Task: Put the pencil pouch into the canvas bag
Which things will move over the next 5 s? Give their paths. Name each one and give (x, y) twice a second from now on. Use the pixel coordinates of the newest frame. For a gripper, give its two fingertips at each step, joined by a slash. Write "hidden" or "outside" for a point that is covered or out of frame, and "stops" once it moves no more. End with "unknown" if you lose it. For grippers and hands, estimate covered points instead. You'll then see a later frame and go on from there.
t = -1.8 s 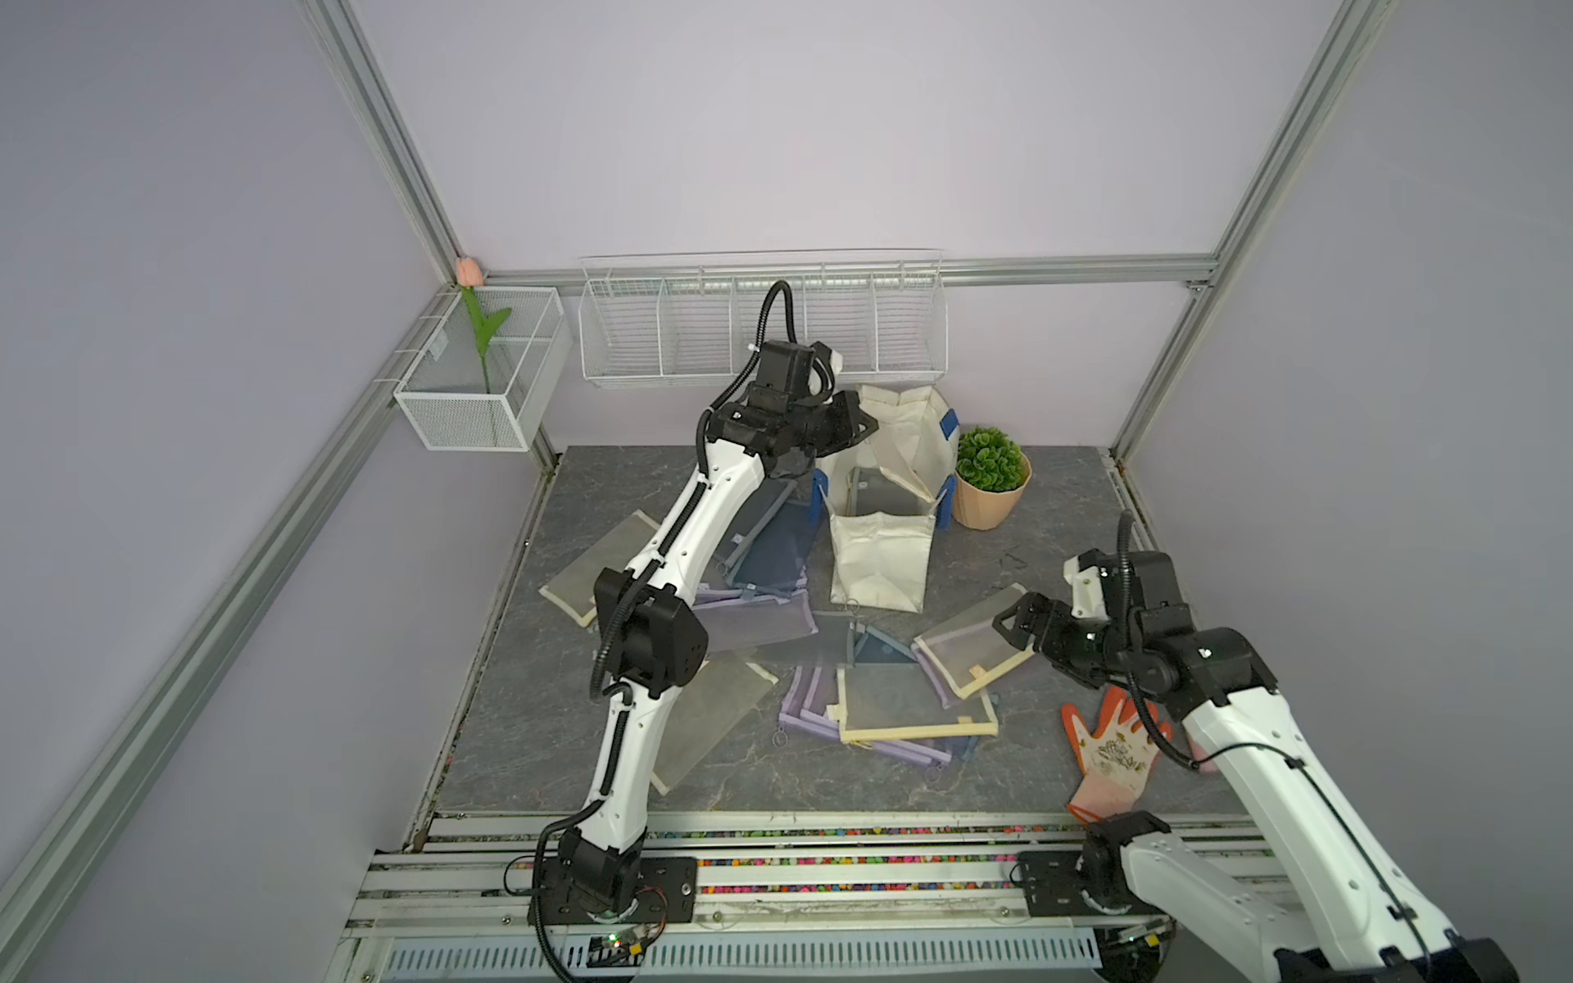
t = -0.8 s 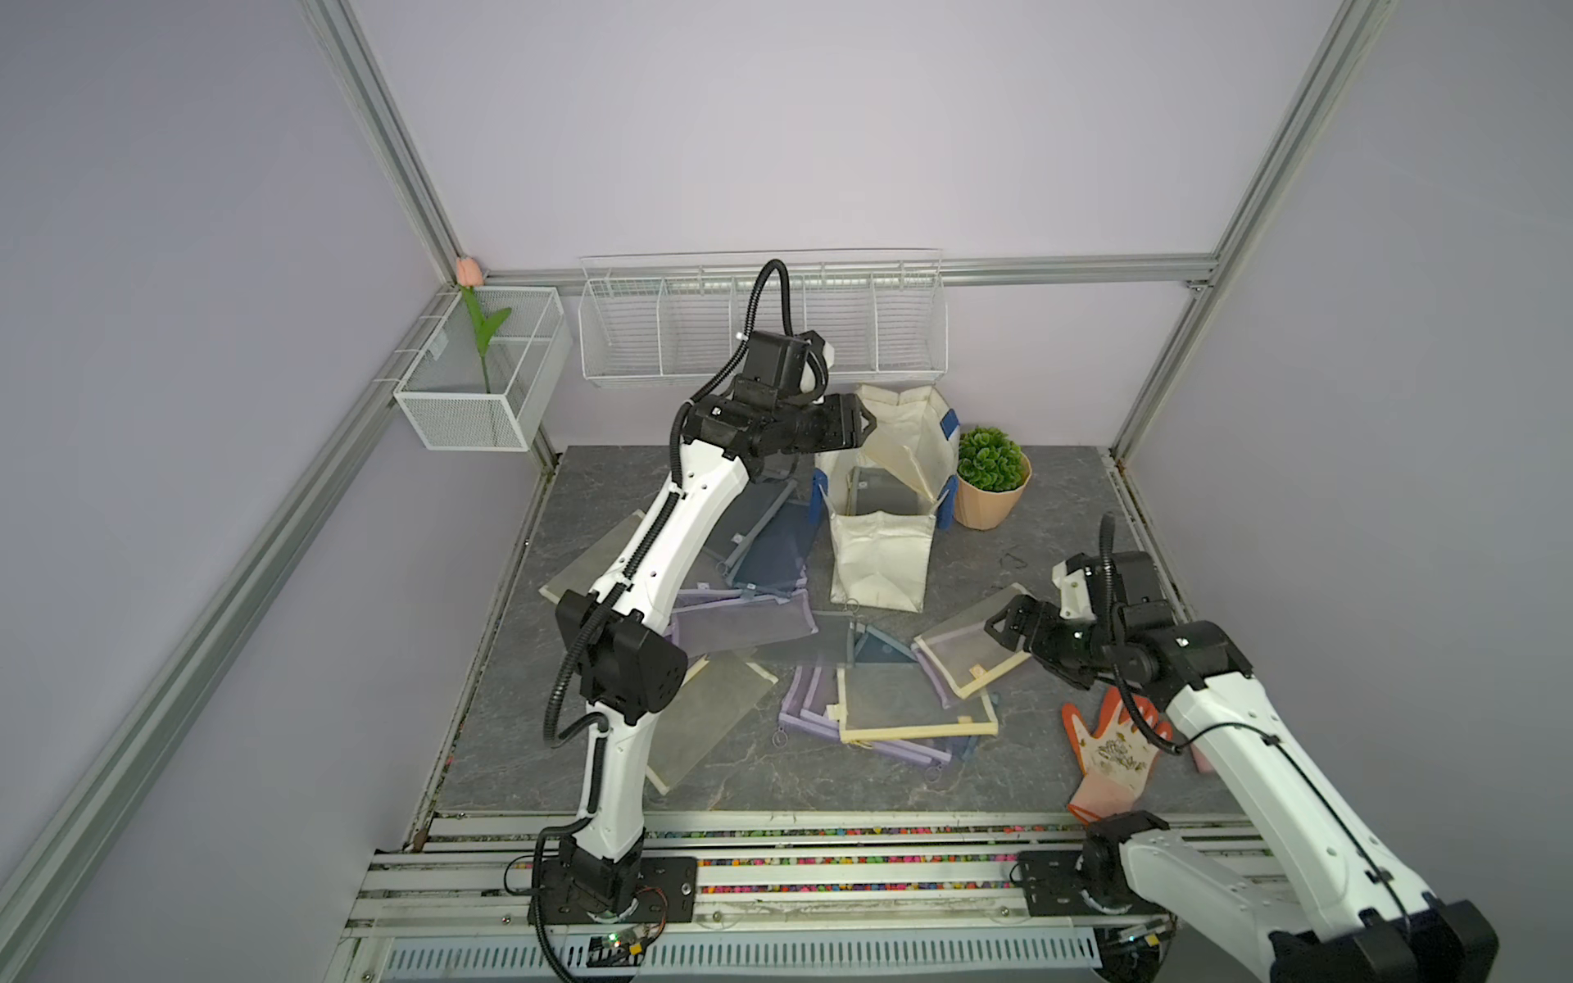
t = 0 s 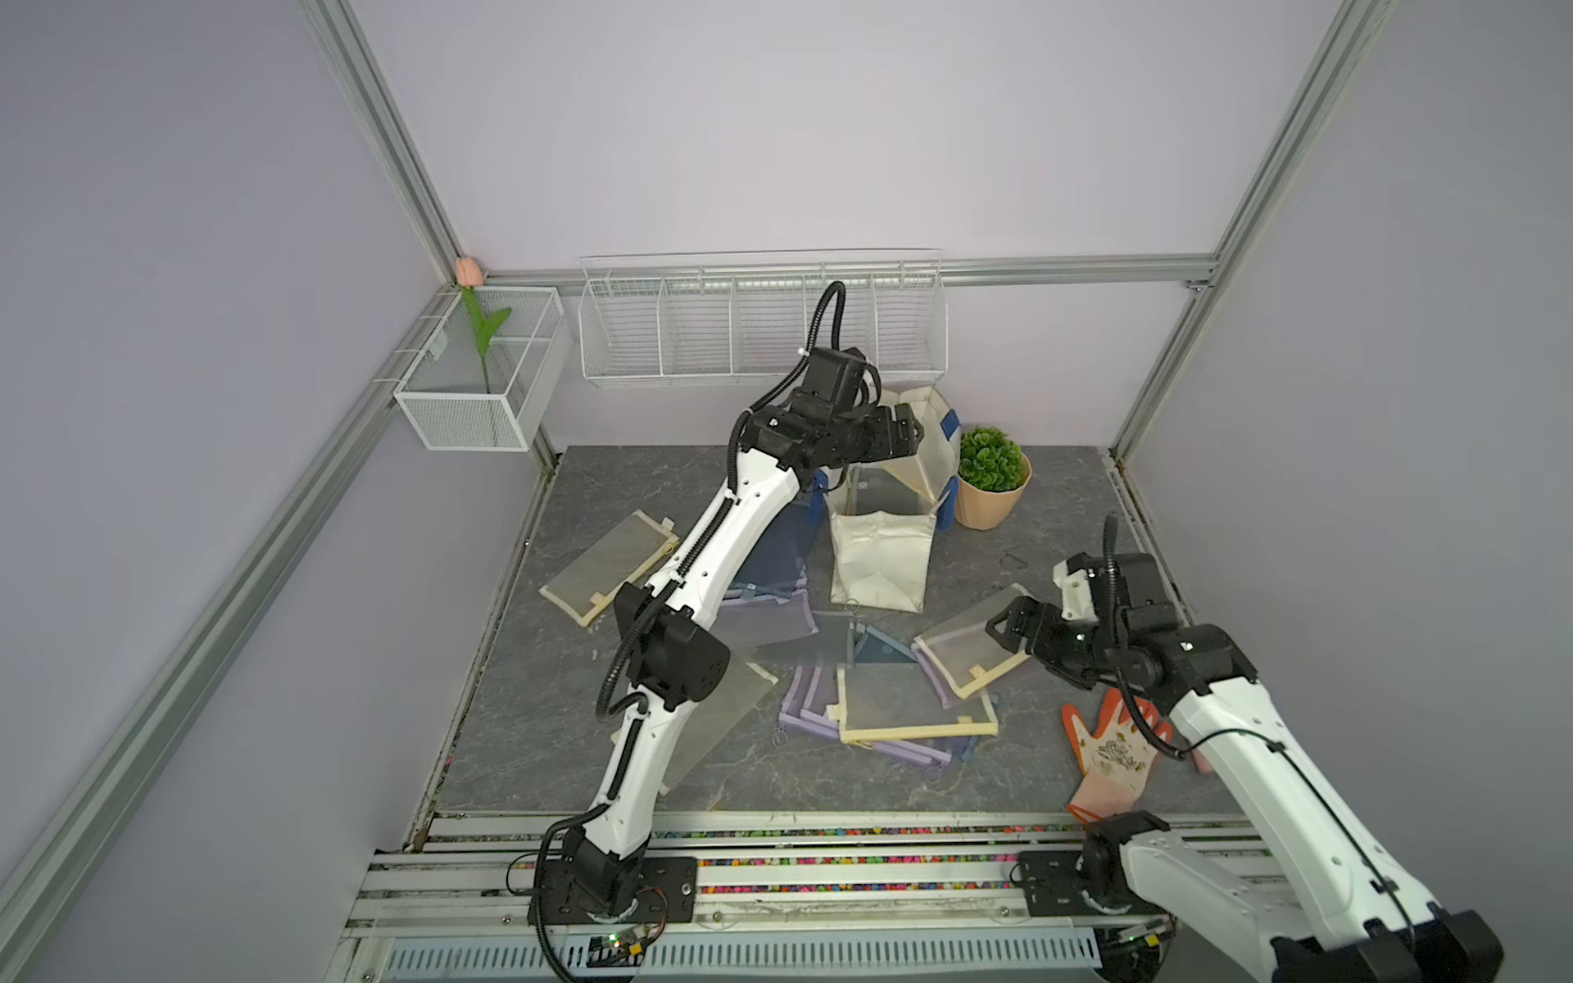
yellow-trimmed mesh pouch: (978, 641) (978, 641) (978, 641) (978, 641) (961, 646) (944, 655) stops
yellow-trimmed mesh pouch: (914, 700) (914, 700) (914, 700) (914, 700) (894, 712) (875, 729) (873, 736) stops
blue mesh pouch: (907, 691) (907, 691) (907, 691) (907, 691) (898, 704) (889, 720) stops
robot's left gripper: (869, 443)/(923, 433) (891, 444)/(902, 442) (900, 446)/(908, 445) (887, 578)/(929, 593) (870, 651)/(905, 659) (838, 667)/(871, 669) (877, 649)/(914, 652) (892, 662)/(925, 666) (900, 672)/(932, 676) (903, 676)/(934, 679) (910, 681)/(938, 683)
robot's right gripper: (990, 623)/(1038, 649) (989, 629)/(1039, 650) (998, 626)/(1046, 650) (989, 642)/(1036, 668) (921, 639)/(971, 655) (892, 661)/(943, 668) (963, 657)/(1008, 687) (976, 650)/(1011, 689) (986, 642)/(1021, 680) (971, 627)/(999, 664) (967, 630)/(983, 651)

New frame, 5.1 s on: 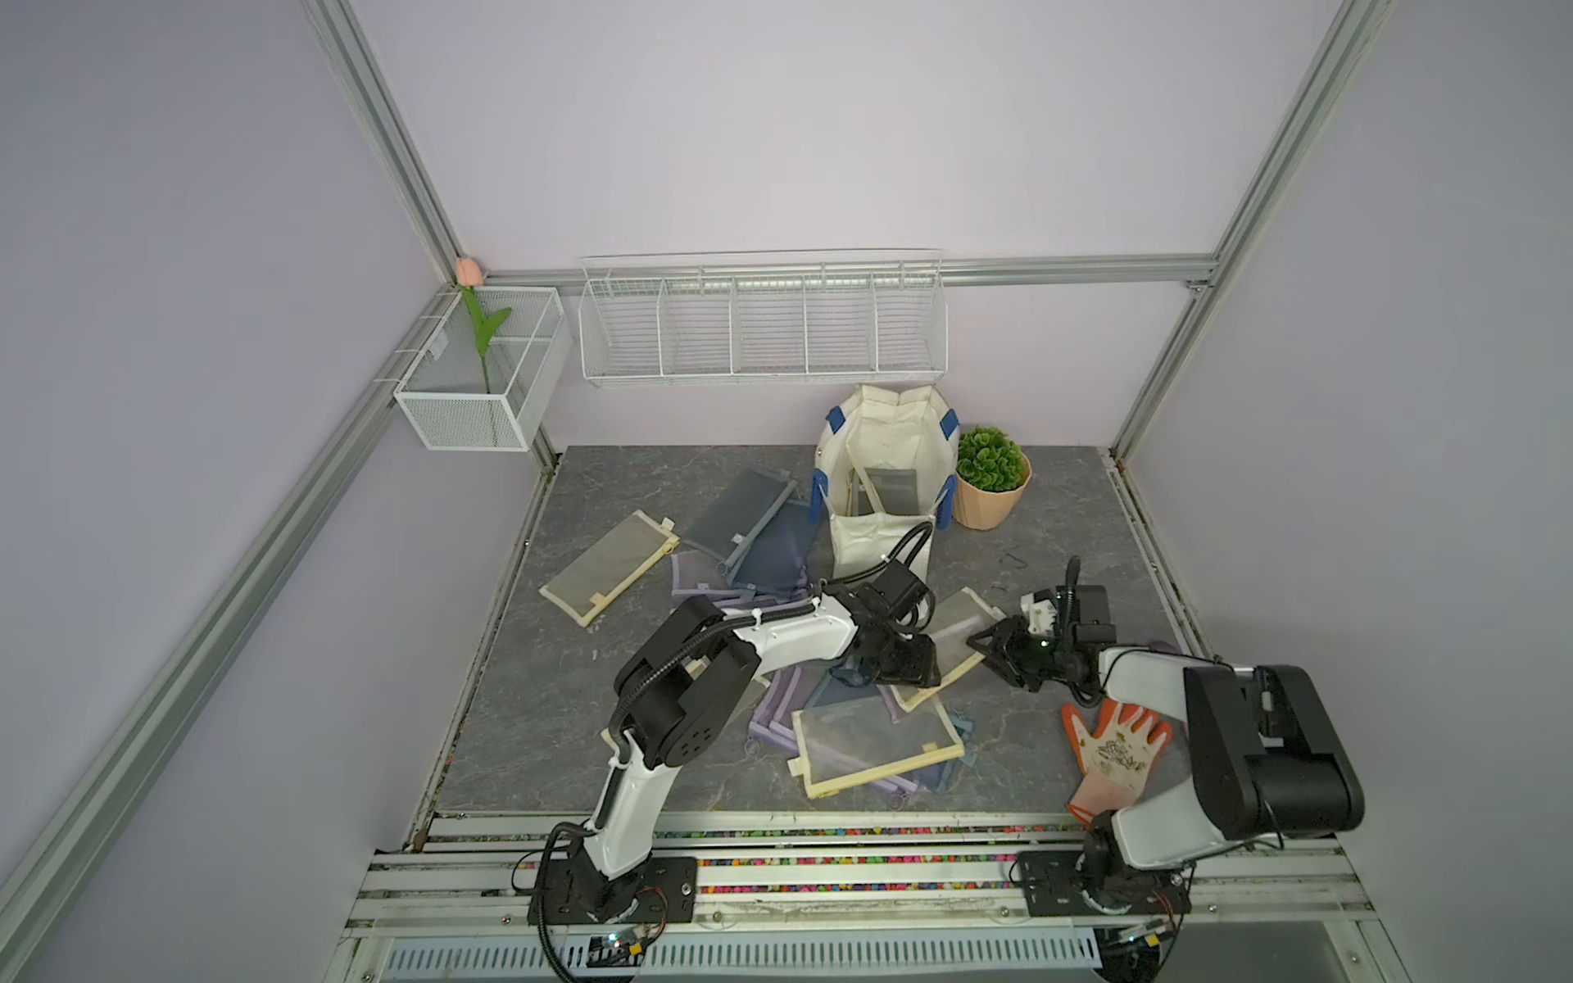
yellow-trimmed mesh pouch: (946, 649) (954, 636) (958, 630) (945, 606) (914, 559) (857, 469) (875, 436) (893, 448) (887, 473) (882, 485) (880, 486)
robot's left gripper: (911, 681)/(939, 683) (915, 676)/(946, 679) (908, 589)/(957, 595) (861, 569)/(904, 574) (877, 583)/(884, 584) (838, 497)/(839, 496) (870, 426)/(871, 425) (885, 439)/(887, 438) (882, 461)/(899, 451) (839, 444)/(880, 437) (854, 621)/(898, 625)
robot's right gripper: (969, 637)/(980, 652) (977, 643)/(978, 644) (1001, 627)/(1002, 627) (992, 601)/(993, 601) (958, 548)/(959, 549) (960, 549)/(995, 559) (982, 560)/(1024, 572) (993, 567)/(1036, 579) (996, 573)/(1039, 586) (1000, 588)/(1046, 606) (979, 674)/(1020, 705)

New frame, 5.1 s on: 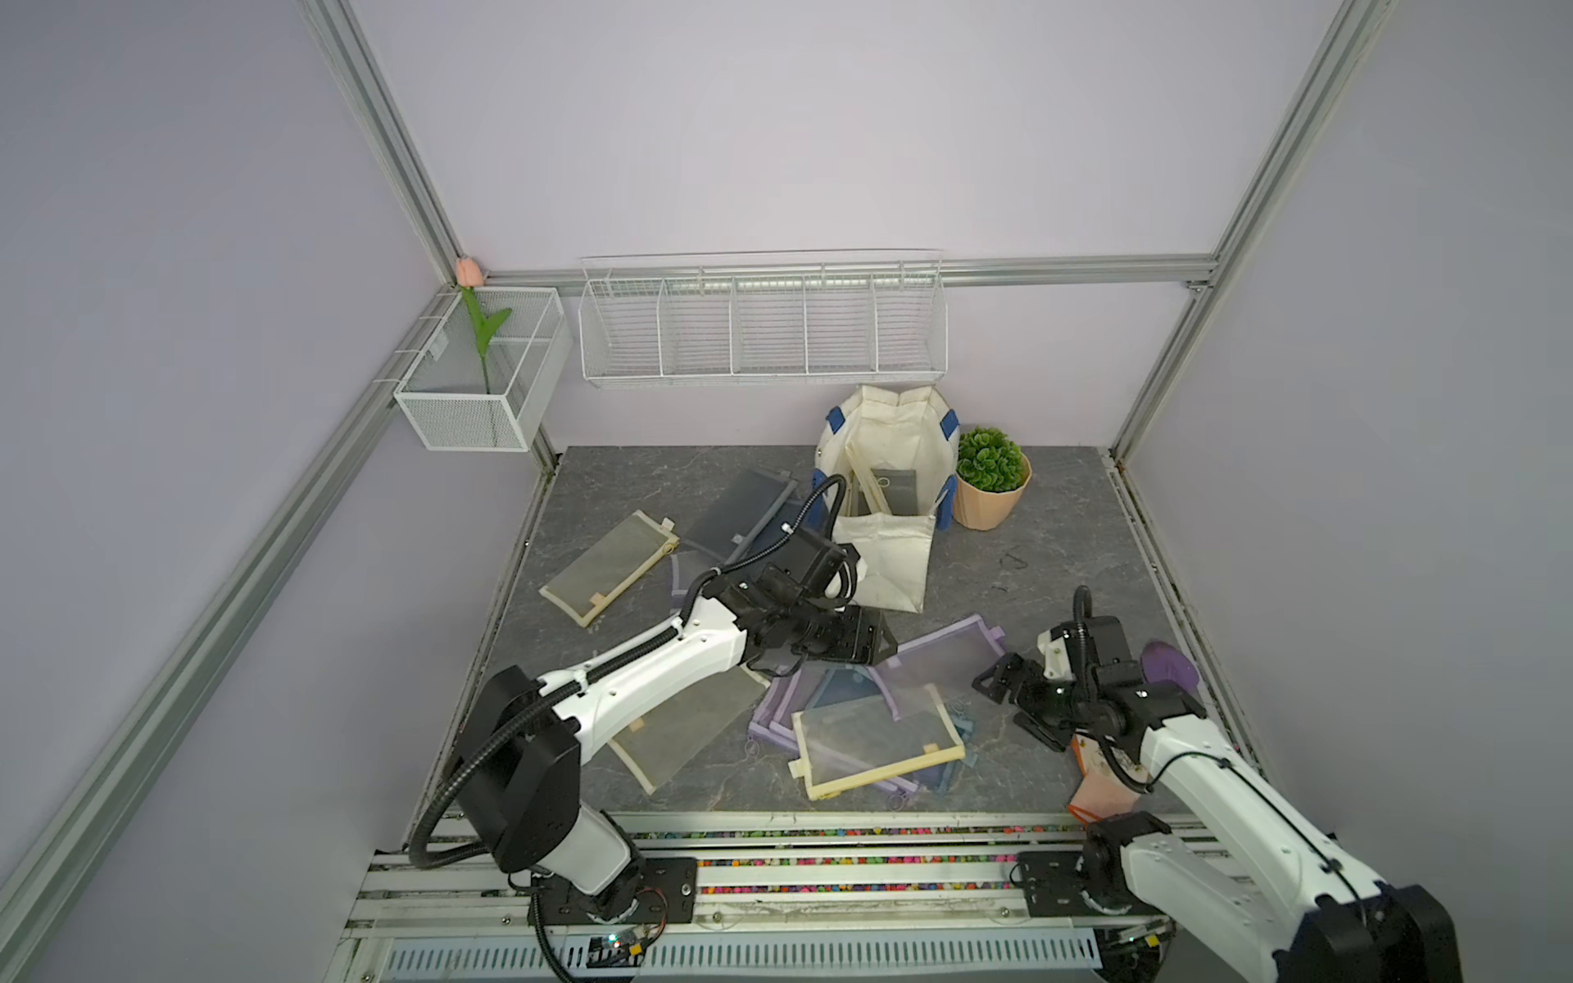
purple mesh pouch: (941, 666) (941, 666) (932, 656) (932, 656) (932, 656) (932, 656) (931, 656) (927, 654) (932, 650) (959, 632) (941, 593)
robot's left gripper: (851, 644)/(894, 647) (883, 663)/(914, 665) (895, 688)/(923, 691) (909, 694)/(930, 696) (903, 683)/(932, 686) (882, 629)/(915, 631) (887, 661)/(915, 663) (904, 684)/(920, 685) (911, 688)/(924, 689) (884, 602)/(924, 605) (867, 574)/(905, 578)
robot's right gripper: (976, 679)/(1015, 712) (967, 651)/(998, 686) (956, 624)/(985, 657) (964, 643)/(975, 656) (981, 647)/(983, 649) (986, 647)/(1011, 665) (963, 645)/(994, 672) (951, 624)/(972, 644) (951, 637)/(956, 641) (979, 608)/(980, 609) (972, 575)/(973, 575)

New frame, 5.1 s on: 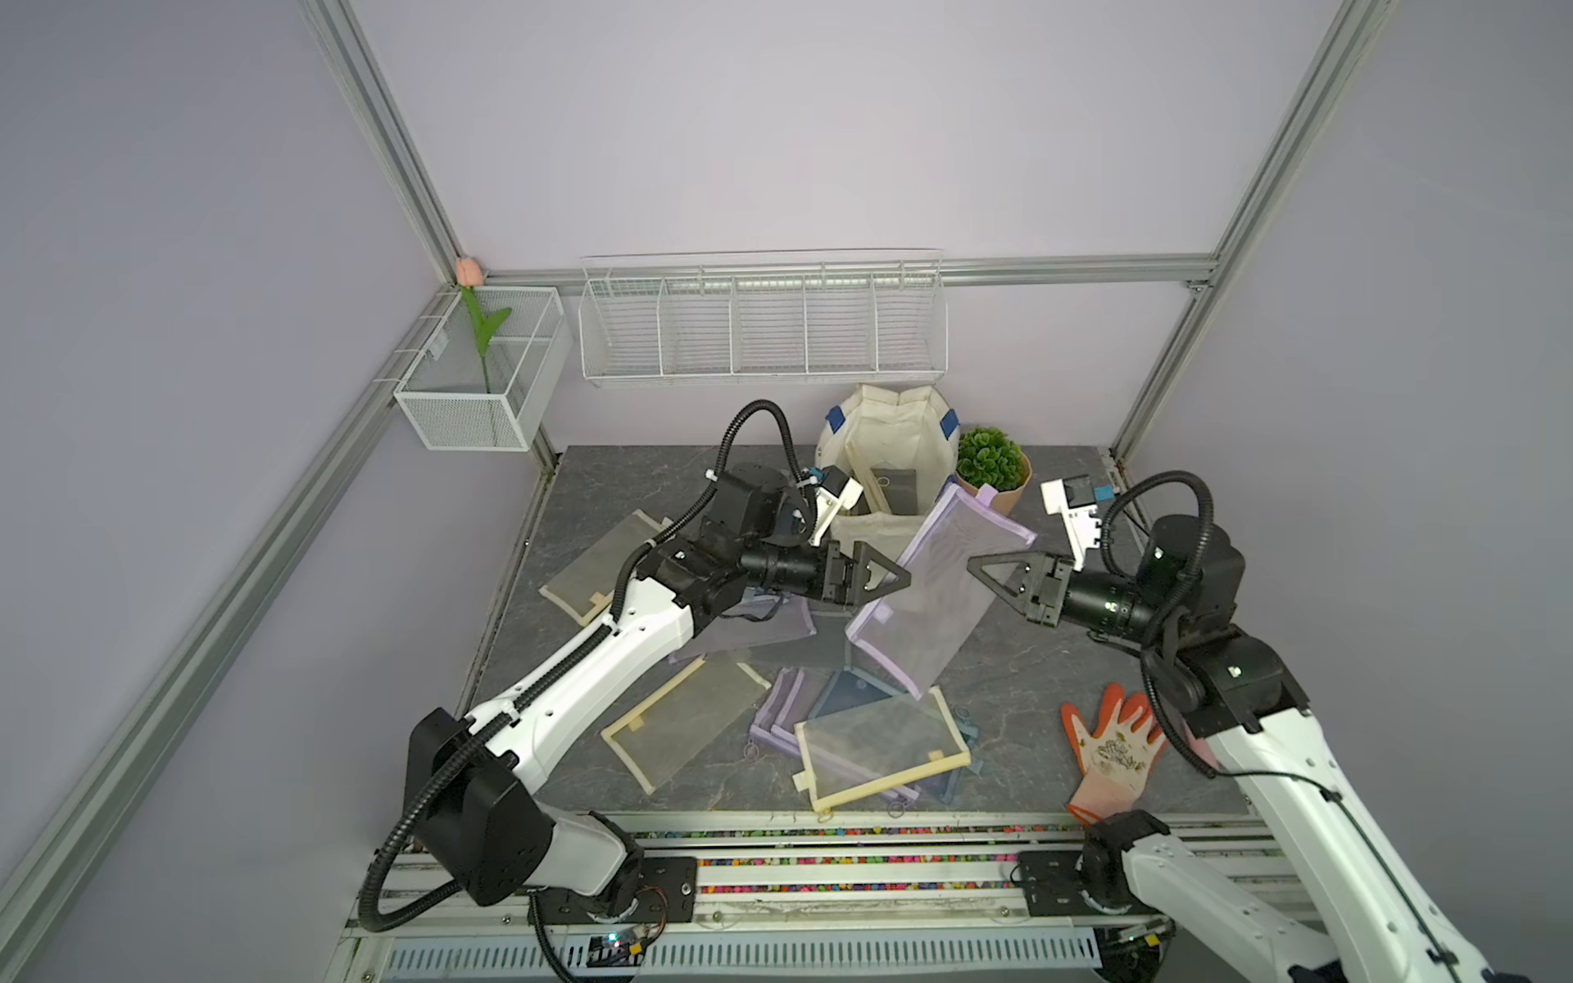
purple mesh pouch: (939, 587) (911, 578) (870, 451) (870, 458) (882, 475) stops
yellow-trimmed mesh pouch: (882, 747) (882, 747) (882, 747) (882, 747) (882, 747) (882, 747) (882, 747) (862, 742) (855, 729) (878, 716) (882, 713)
blue mesh pouch: (890, 732) (890, 732) (890, 732) (890, 732) (890, 732) (890, 732) (890, 732) (880, 724) (871, 703) (872, 684) (873, 683)
robot's left gripper: (869, 575)/(906, 579) (887, 571)/(888, 571) (852, 446)/(854, 446) (861, 443)/(863, 442) (864, 446)/(872, 444) (840, 434)/(876, 427) (795, 633)/(837, 632) (790, 703)/(829, 696) (796, 710)/(832, 702) (817, 683)/(845, 678) (839, 682)/(866, 680)
robot's right gripper: (969, 563)/(970, 563) (939, 534)/(941, 534) (958, 538)/(998, 546) (989, 557)/(1035, 567) (990, 566)/(1036, 576) (983, 609)/(1030, 622) (939, 698)/(985, 709) (861, 751)/(909, 754) (848, 703)/(894, 711) (877, 676)/(923, 686) (894, 695)/(940, 713)

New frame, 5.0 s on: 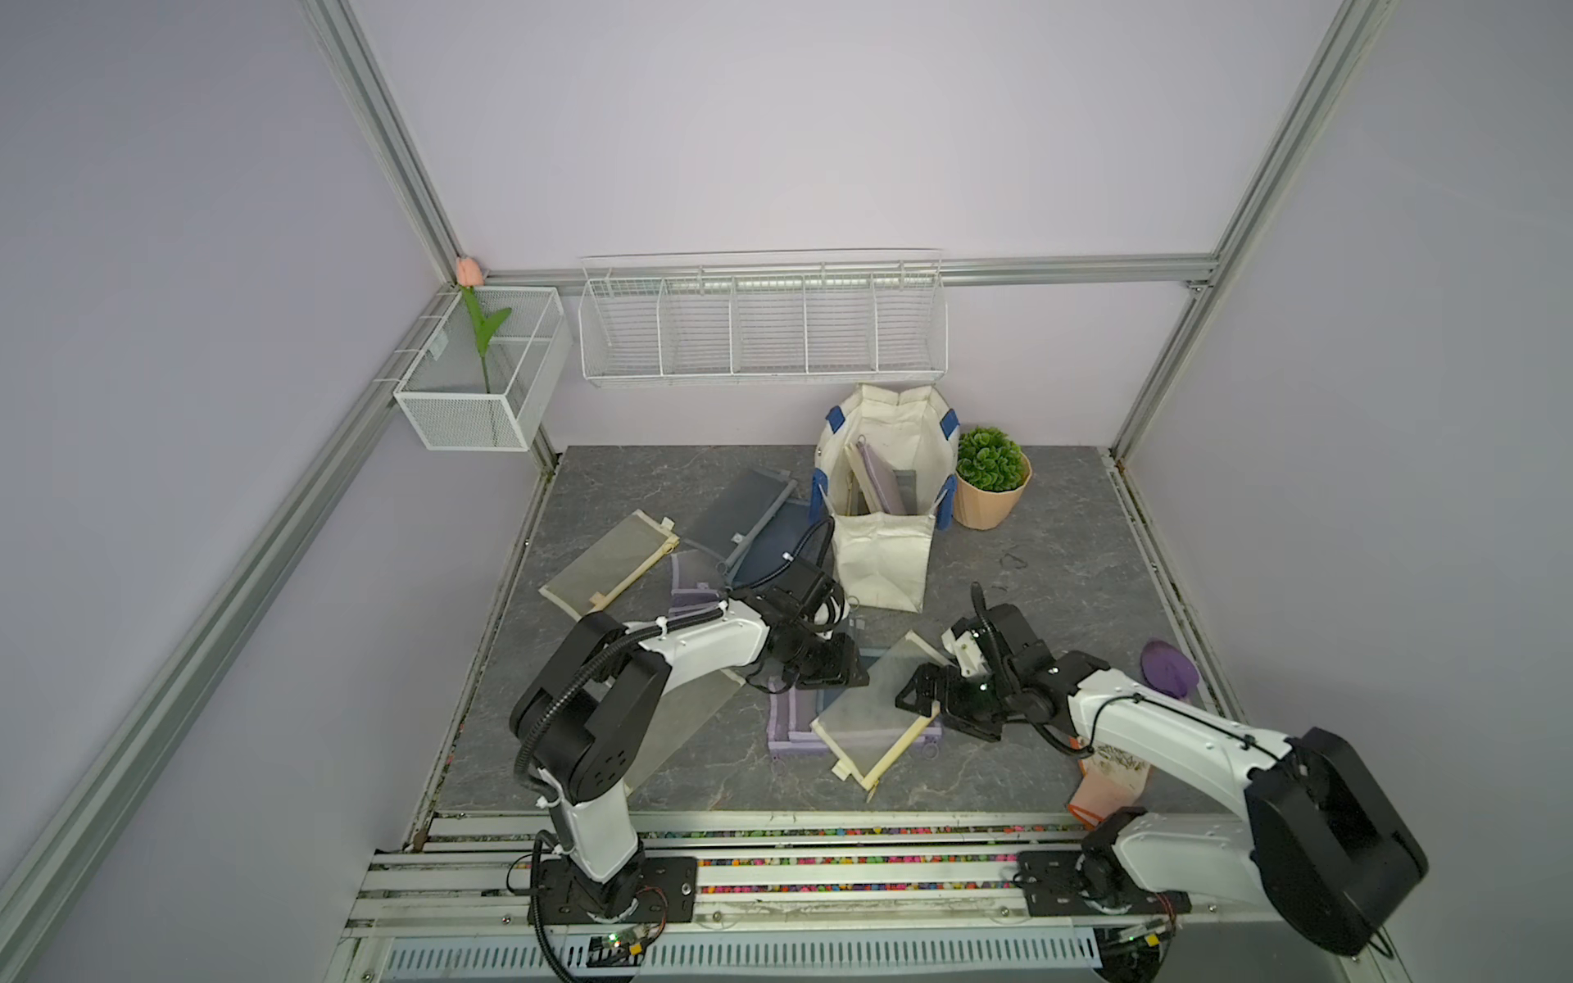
yellow-trimmed mesh pouch: (882, 713) (890, 720) (882, 683) (875, 482) (873, 424) (892, 446) (892, 484) stops
robot's left gripper: (840, 683)/(866, 682) (868, 704)/(884, 703) (882, 672)/(884, 672) (875, 477)/(877, 476) (870, 402)/(872, 401) (892, 456)/(894, 456) (863, 441)/(894, 431) (820, 493)/(865, 486) (771, 684)/(813, 667) (799, 700)/(825, 678) (800, 702)/(825, 680)
robot's right gripper: (894, 697)/(940, 716) (885, 689)/(924, 706) (906, 676)/(947, 692) (931, 626)/(981, 636) (943, 635)/(994, 644) (950, 639)/(1003, 648) (950, 638)/(1003, 647) (936, 638)/(987, 646) (897, 658)/(948, 662) (867, 672)/(918, 673) (858, 671)/(906, 672)

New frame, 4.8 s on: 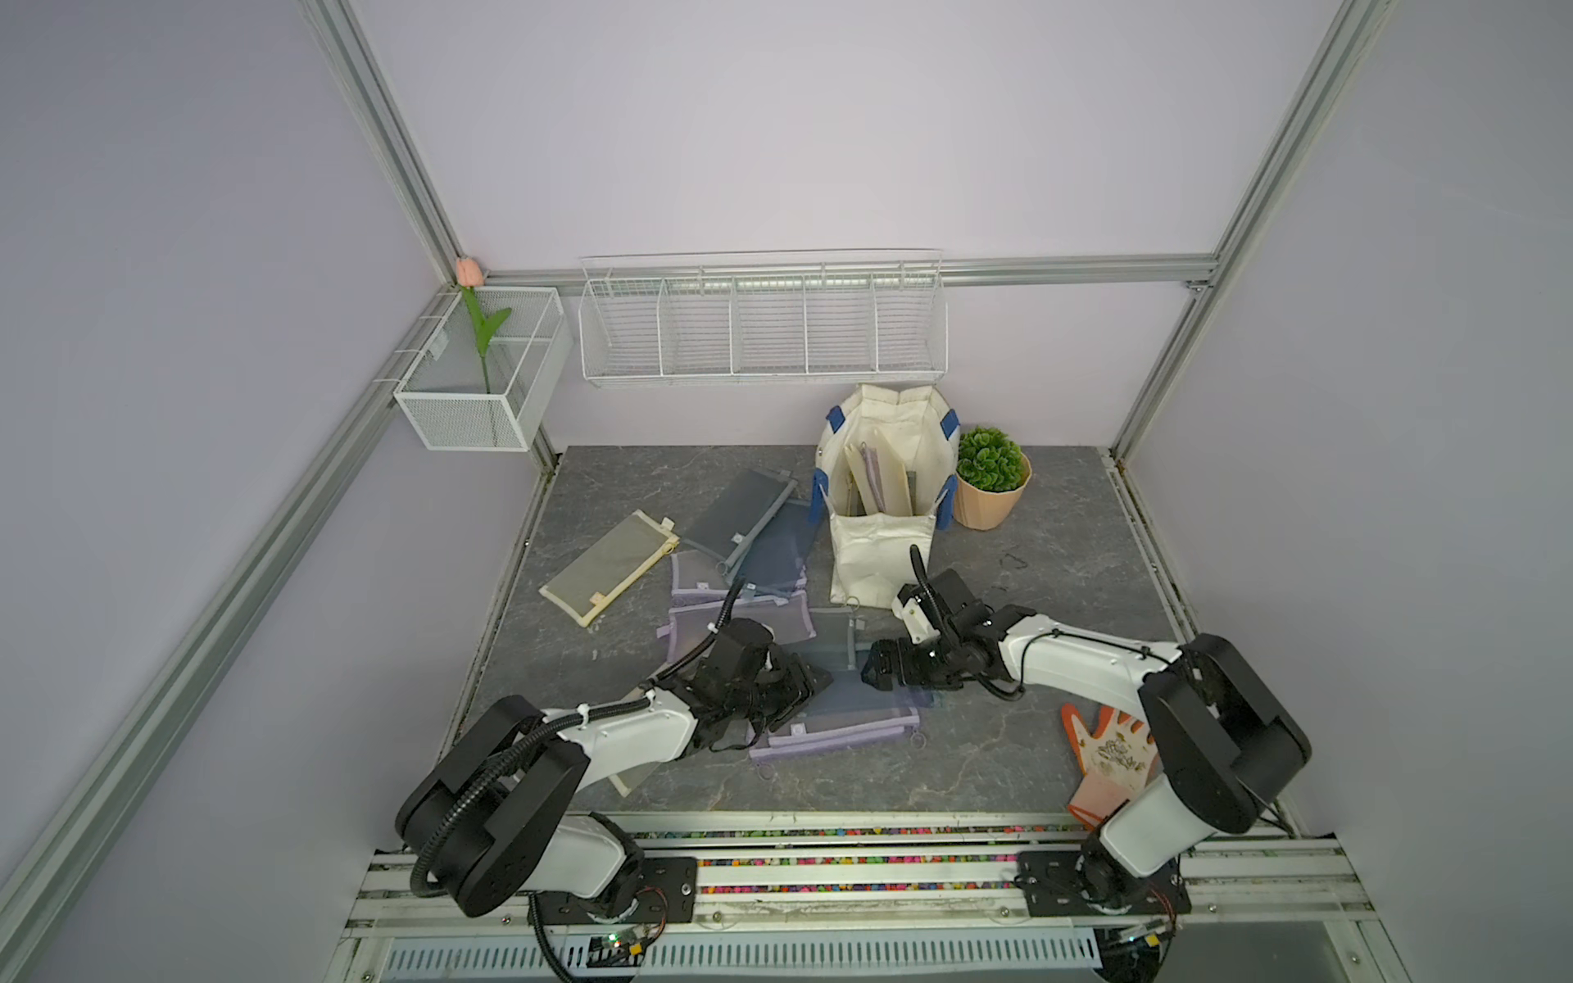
blue mesh pouch: (858, 681) (855, 681) (855, 681) (853, 660) (870, 648) (880, 647) (885, 656) (896, 656) (907, 638) (903, 585) (887, 528)
robot's left gripper: (805, 700)/(829, 679) (784, 714)/(811, 692) (795, 711)/(817, 692) (821, 666)/(823, 664) (828, 647)/(830, 647) (850, 620)/(851, 621) (847, 637)/(849, 638) (859, 633)/(860, 634) (865, 593)/(866, 594) (820, 572)/(864, 577) (874, 549)/(881, 548)
robot's right gripper: (860, 672)/(909, 673) (858, 671)/(906, 672) (858, 673)/(906, 674) (873, 684)/(923, 683) (890, 628)/(930, 615) (882, 641)/(909, 619) (899, 644)/(921, 613) (892, 652)/(909, 620) (906, 637)/(907, 636) (934, 583)/(935, 583) (920, 545)/(920, 545)

